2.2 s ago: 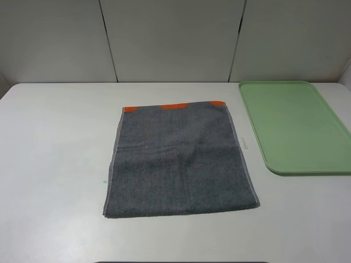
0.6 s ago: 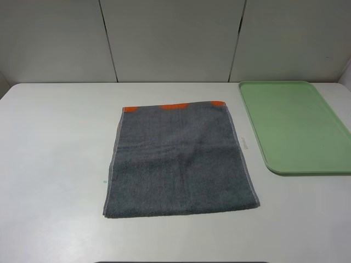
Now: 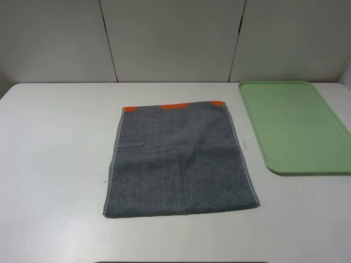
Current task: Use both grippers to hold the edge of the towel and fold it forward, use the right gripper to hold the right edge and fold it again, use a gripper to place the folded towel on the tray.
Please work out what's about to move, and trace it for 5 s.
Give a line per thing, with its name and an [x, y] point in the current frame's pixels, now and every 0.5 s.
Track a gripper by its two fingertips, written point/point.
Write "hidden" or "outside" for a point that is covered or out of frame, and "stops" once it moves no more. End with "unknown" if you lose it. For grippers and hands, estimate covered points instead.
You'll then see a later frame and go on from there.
left gripper: outside outside outside [1, 217]/[50, 209] [13, 218]/[59, 212] [28, 220]/[69, 215] [38, 221]/[76, 218] [43, 222]/[80, 218] [63, 229]/[91, 225] [85, 227]/[107, 223] [103, 224]/[120, 221]
right gripper: outside outside outside [228, 212]/[235, 159] [230, 217]/[234, 168] [232, 223]/[232, 179] [234, 229]/[231, 188] [235, 231]/[230, 191] [232, 234]/[229, 194] [228, 234]/[228, 196] [226, 234]/[226, 197]

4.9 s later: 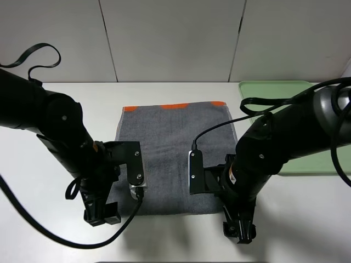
grey towel with orange pattern: [179, 159] [179, 159] [179, 159] [179, 160] [178, 162] [177, 164] [178, 165] [176, 168] [172, 172] [166, 175] [160, 178]
left gripper: [102, 224]/[119, 221] [107, 226]/[122, 223] [111, 223]/[123, 219] [115, 216]/[122, 212] [116, 211]/[121, 208] [116, 210]/[121, 207] [114, 211]/[119, 207] [105, 210]/[111, 207] [89, 209]/[97, 206] [71, 210]/[79, 207] [53, 211]/[60, 208]
right gripper: [226, 234]/[227, 197] [225, 234]/[226, 197] [225, 234]/[226, 197] [225, 234]/[226, 197] [223, 221]/[223, 202] [221, 211]/[220, 206] [223, 212]/[223, 207] [227, 214]/[226, 209] [229, 216]/[227, 211] [220, 211]/[219, 205] [211, 206]/[210, 200]

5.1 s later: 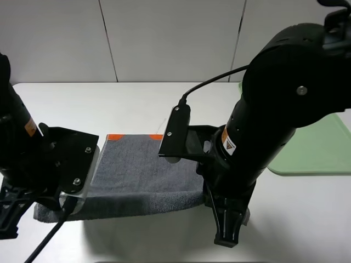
grey towel with orange pattern: [159, 179] [159, 173] [159, 171] [161, 168] [165, 166] [166, 165] [163, 161] [161, 158] [163, 159] stops
left gripper: [50, 211]/[58, 208] [64, 185]/[71, 182] [77, 169]/[83, 166] [88, 161]/[94, 158] [97, 153]/[102, 150] [100, 142]/[106, 139] [100, 137]/[106, 133] [100, 132]/[106, 128] [98, 139]/[117, 132] [98, 139]/[119, 132] [78, 136]/[105, 130]
right gripper: [210, 205]/[208, 199] [212, 186]/[211, 181] [212, 167]/[211, 161] [212, 152]/[211, 147] [215, 143]/[214, 139] [212, 143]/[211, 138] [209, 141]/[208, 137] [206, 140]/[206, 134] [199, 147]/[203, 127] stops

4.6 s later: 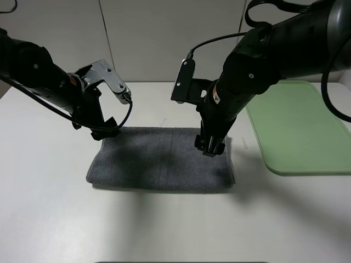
left gripper: [98, 139]/[119, 132] [76, 136]/[103, 130] outside outside outside outside outside outside outside outside outside
right gripper: [197, 148]/[203, 125] [197, 148]/[203, 125] [195, 151]/[205, 128] [191, 158]/[208, 133] [187, 164]/[211, 138] [186, 165]/[212, 140] [185, 166]/[215, 141] [183, 167]/[218, 142] [183, 166]/[223, 144] [187, 162]/[228, 148] [191, 158]/[233, 151]

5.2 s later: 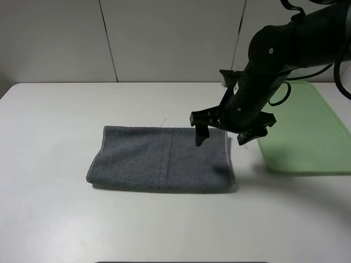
grey towel with orange pattern: [163, 159] [163, 159] [163, 159] [163, 159] [163, 159] [167, 159] [172, 158] [181, 157] [198, 153] [221, 148] [225, 148]
right gripper: [198, 146]/[240, 145] [207, 146]/[247, 147] [212, 148]/[251, 150] [214, 154]/[251, 154] [215, 159]/[252, 158] [219, 160]/[245, 158] [225, 158]/[235, 157] [232, 149]/[236, 148] [245, 134]/[249, 133] [261, 118]/[265, 117] [254, 119]/[259, 117]

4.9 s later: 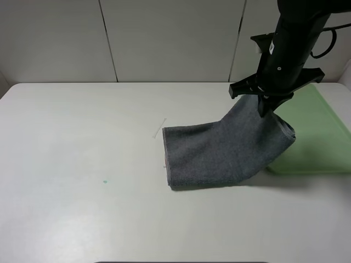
grey towel with orange pattern: [228, 147] [216, 151] [203, 155] [200, 155] stops
right gripper: [262, 117]/[266, 115] [231, 124]/[236, 123] [201, 132]/[206, 131] [190, 137]/[195, 136] [172, 139]/[190, 137] [151, 138]/[195, 133] [166, 145]/[210, 134] [183, 148]/[225, 129] [192, 140]/[232, 127] [199, 137]/[237, 128] [199, 148]/[234, 139]

